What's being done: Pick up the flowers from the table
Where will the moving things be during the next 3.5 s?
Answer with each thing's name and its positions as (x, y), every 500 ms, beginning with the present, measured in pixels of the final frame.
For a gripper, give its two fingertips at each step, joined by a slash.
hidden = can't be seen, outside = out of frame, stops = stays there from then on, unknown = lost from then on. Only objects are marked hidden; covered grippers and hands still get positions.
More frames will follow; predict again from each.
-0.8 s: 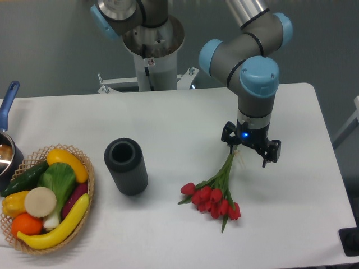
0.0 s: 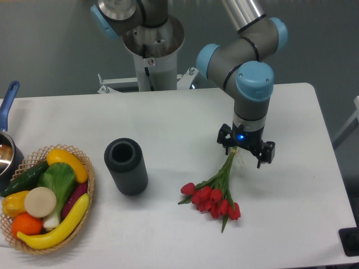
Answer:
bunch of red tulips: (215, 193) (215, 193) (215, 193) (215, 193) (219, 189) (231, 189) (237, 186) (240, 184)
gripper: (260, 164)/(231, 152) (249, 170)/(221, 158) (238, 174)/(212, 161) (230, 173)/(221, 169) (230, 168)/(229, 167) (242, 165)/(242, 165) (254, 163)/(254, 163) (256, 159)/(256, 159)

